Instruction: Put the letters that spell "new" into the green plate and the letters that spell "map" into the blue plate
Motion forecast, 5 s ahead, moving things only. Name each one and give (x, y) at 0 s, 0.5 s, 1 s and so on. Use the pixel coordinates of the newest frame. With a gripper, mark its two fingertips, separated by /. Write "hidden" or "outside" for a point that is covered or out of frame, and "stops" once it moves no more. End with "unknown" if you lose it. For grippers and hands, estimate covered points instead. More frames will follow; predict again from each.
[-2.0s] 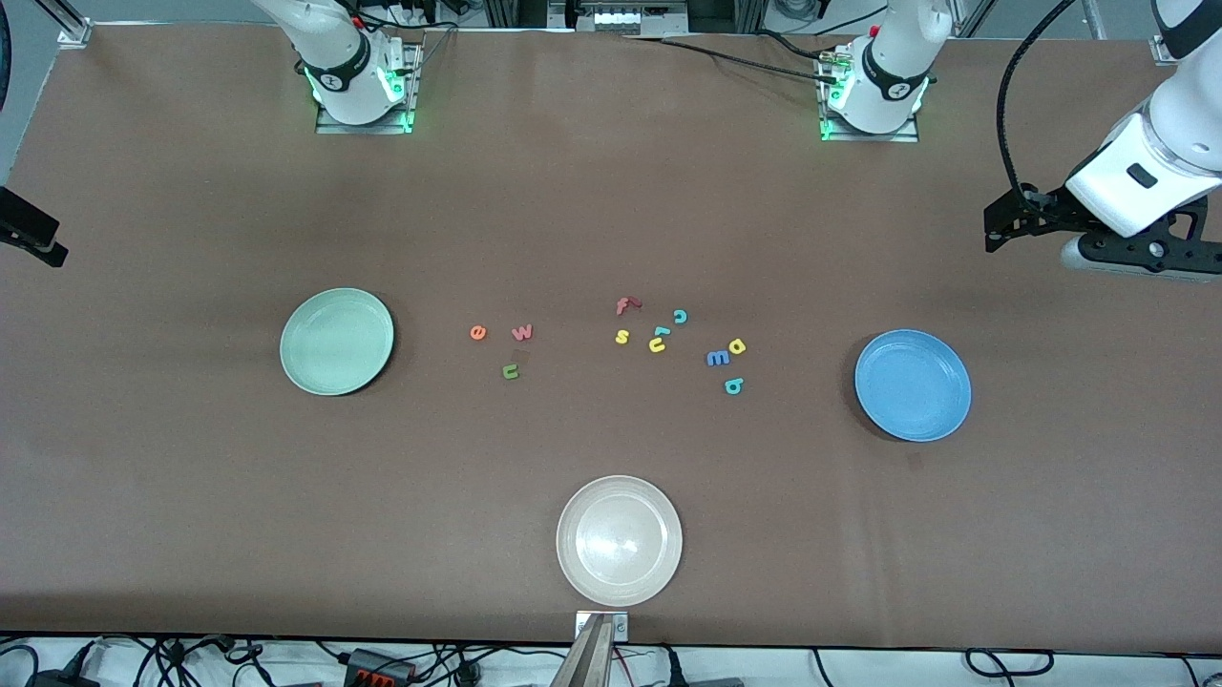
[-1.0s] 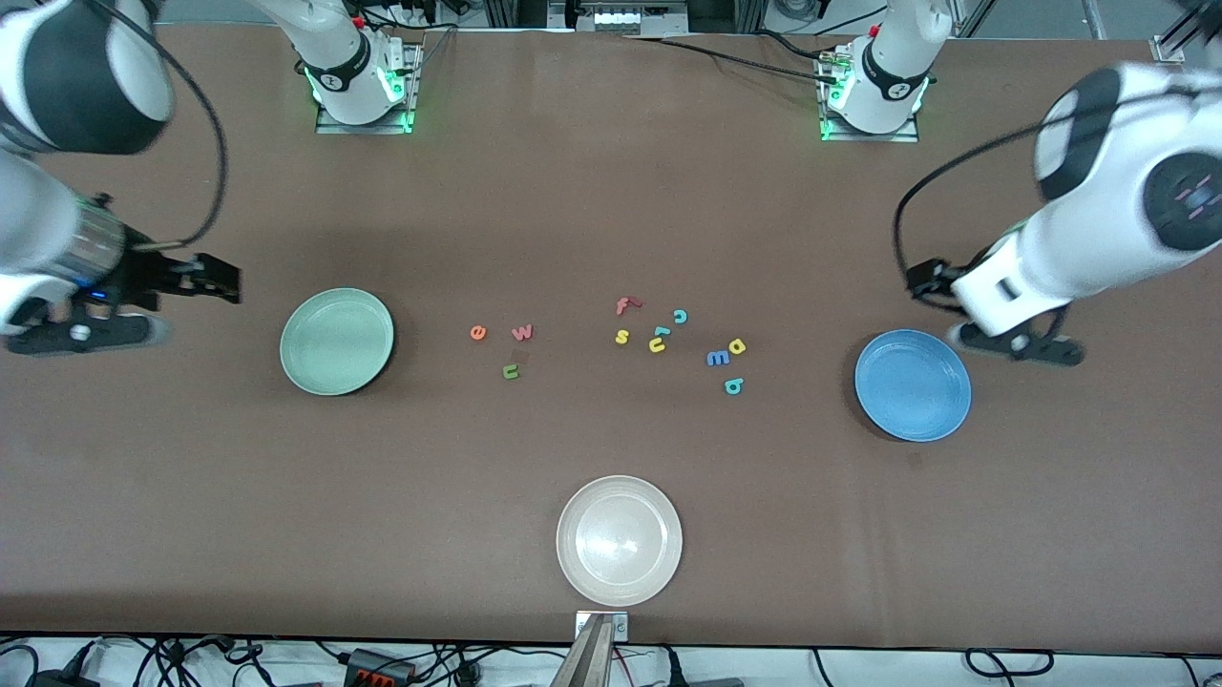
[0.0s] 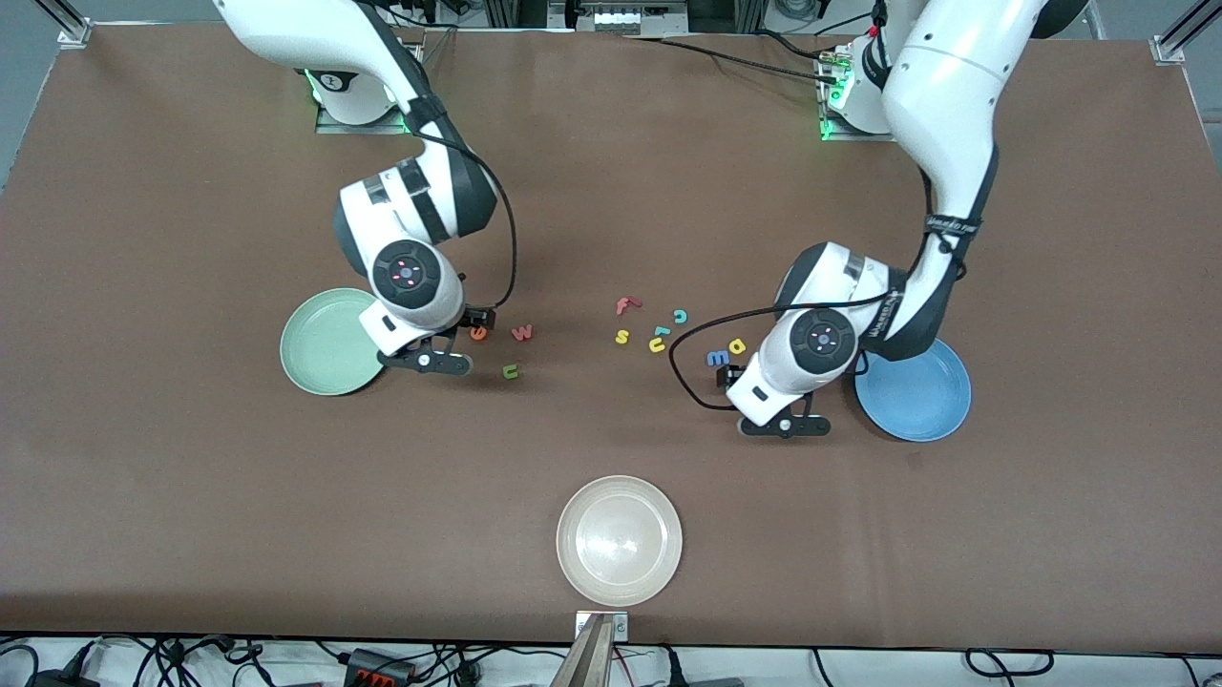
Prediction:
robot's left gripper: (733, 383)/(786, 383) (713, 391)/(759, 392) (712, 389)/(748, 391) (722, 384)/(741, 385) (734, 388)/(751, 388) (837, 385)/(856, 387) (914, 385)/(932, 385) (890, 382)/(934, 385) (794, 355)/(843, 376) (720, 333)/(753, 374) (711, 332)/(725, 376)
robot's right gripper: (420, 315)/(474, 323) (446, 321)/(490, 333) (455, 328)/(489, 337) (458, 329)/(490, 338) (462, 328)/(493, 337) (464, 329)/(491, 337) (466, 331)/(489, 337) (472, 334)/(485, 338) (398, 334)/(414, 338) (308, 339)/(323, 341) (311, 355)/(335, 357)

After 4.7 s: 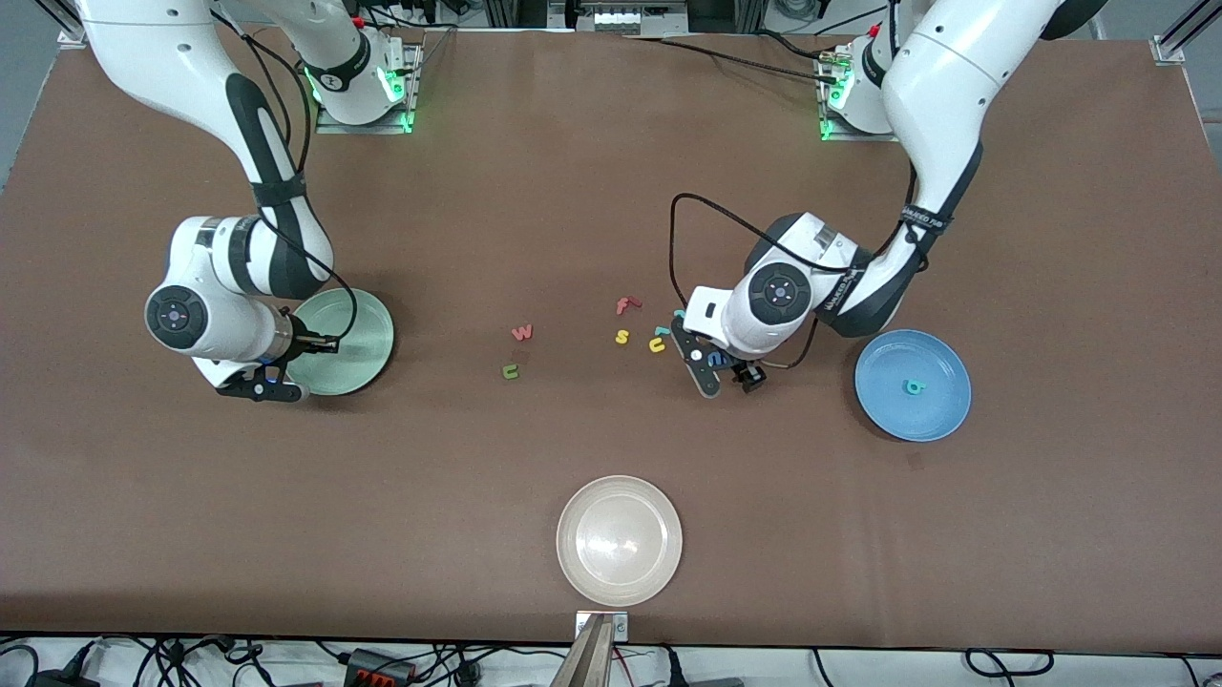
blue letter m: (718, 357) hidden hidden (718, 357) hidden hidden hidden hidden (876, 370) stops
robot's left gripper: (712, 332)/(737, 377) (708, 337)/(719, 377) (716, 350)/(721, 375) (723, 360)/(726, 373) (776, 380)/(781, 393) (883, 381)/(895, 392) (878, 360)/(895, 368) (838, 349)/(888, 364) (769, 343)/(820, 339) (715, 342)/(762, 335) (722, 344)/(750, 341)
robot's right gripper: (313, 346)/(328, 347) (303, 357)/(339, 361) (365, 350)/(418, 350) (435, 334)/(478, 355) (483, 319)/(510, 356) (494, 323)/(512, 351) (509, 319)/(525, 346) (514, 325)/(526, 346) (517, 326)/(531, 347) (517, 333)/(525, 343) (420, 327)/(432, 335)

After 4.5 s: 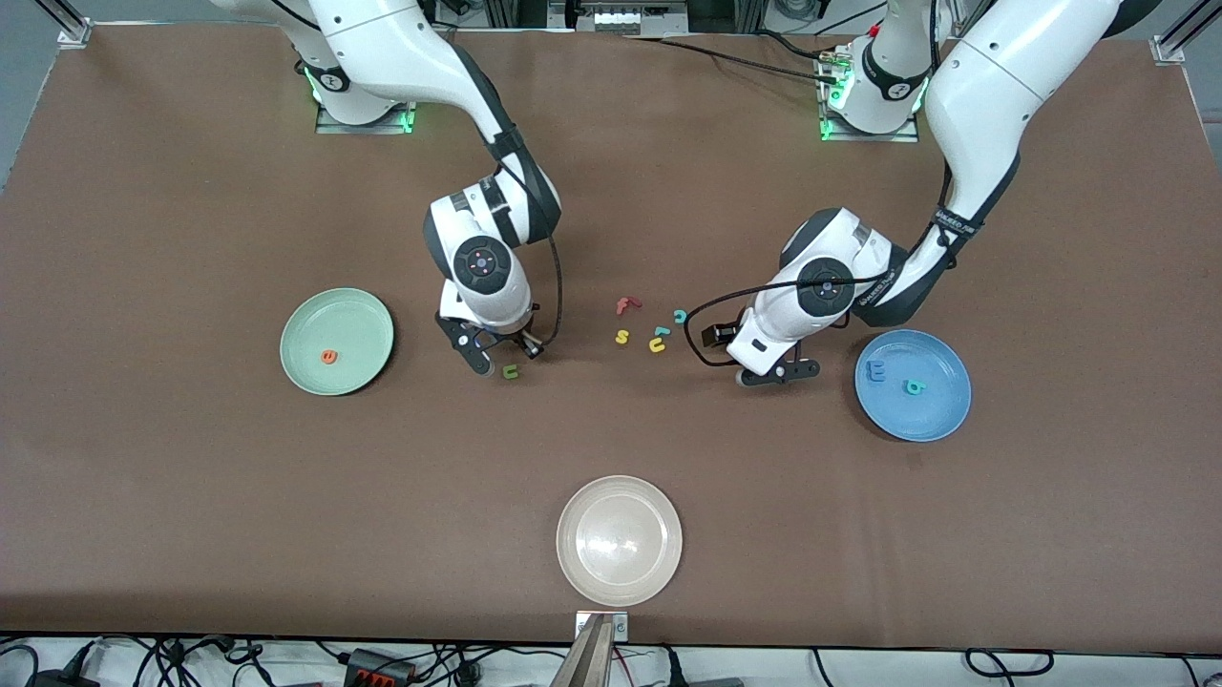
robot's left gripper: (714, 342)/(760, 335) (722, 344)/(750, 342) (728, 349)/(752, 347) (729, 350)/(744, 348) (760, 350)/(776, 349) (861, 374)/(878, 376) (901, 371)/(927, 375) (886, 366)/(938, 375) (903, 363)/(963, 374) (944, 343)/(1014, 353) (952, 309)/(1026, 315)
robot's right gripper: (515, 333)/(523, 343) (412, 327)/(424, 335) (349, 328)/(363, 334) (337, 346)/(350, 351) (330, 349)/(376, 366) (379, 368)/(432, 379) (430, 378)/(473, 379) (476, 374)/(516, 371) (487, 377)/(521, 373) (496, 376)/(524, 373) (503, 372)/(517, 371)

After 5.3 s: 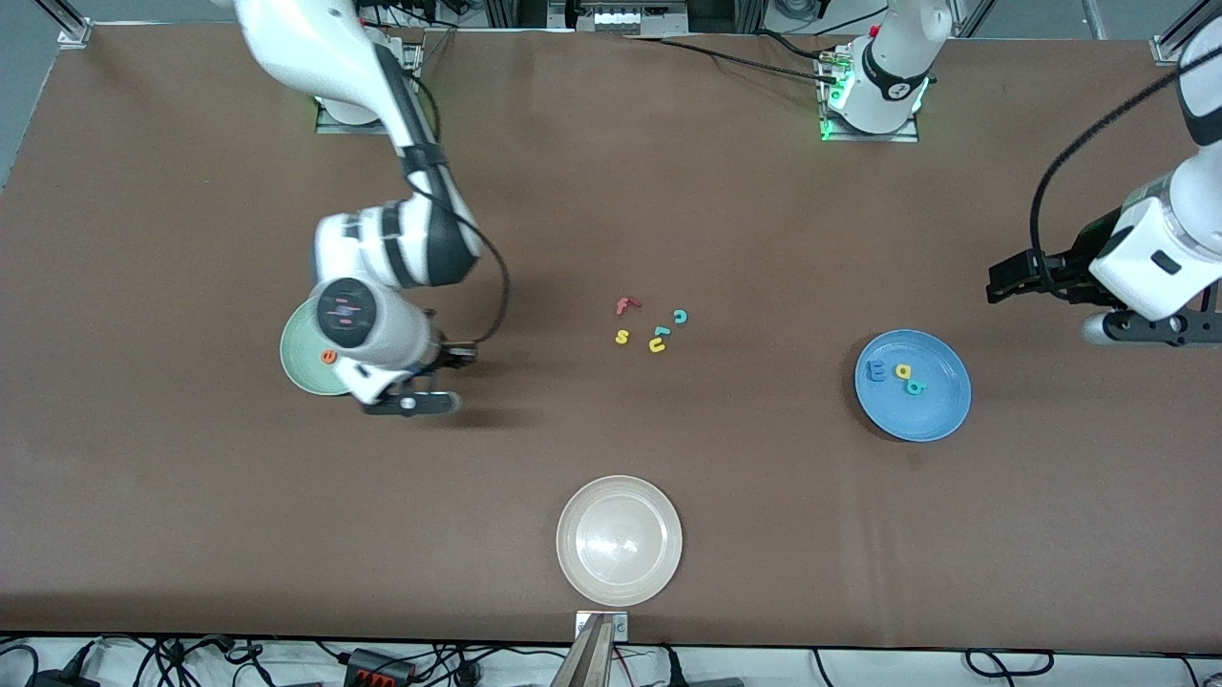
robot's left gripper: (991, 297)/(1065, 297) (1006, 265)/(1080, 267) (992, 255)/(1066, 259) (994, 260)/(1068, 264) (992, 260)/(1066, 263) (992, 259)/(1067, 263) (1051, 226)/(1138, 229) (1034, 239)/(1120, 242) (1027, 247)/(1111, 249) stops
robot's right gripper: (437, 363)/(452, 362) (325, 334)/(339, 333) (342, 328)/(356, 326) (354, 330)/(374, 328) (319, 324)/(371, 321) (264, 312)/(324, 311) (171, 291)/(232, 298) outside/(79, 259) outside/(41, 242) outside/(68, 220) outside/(81, 200)

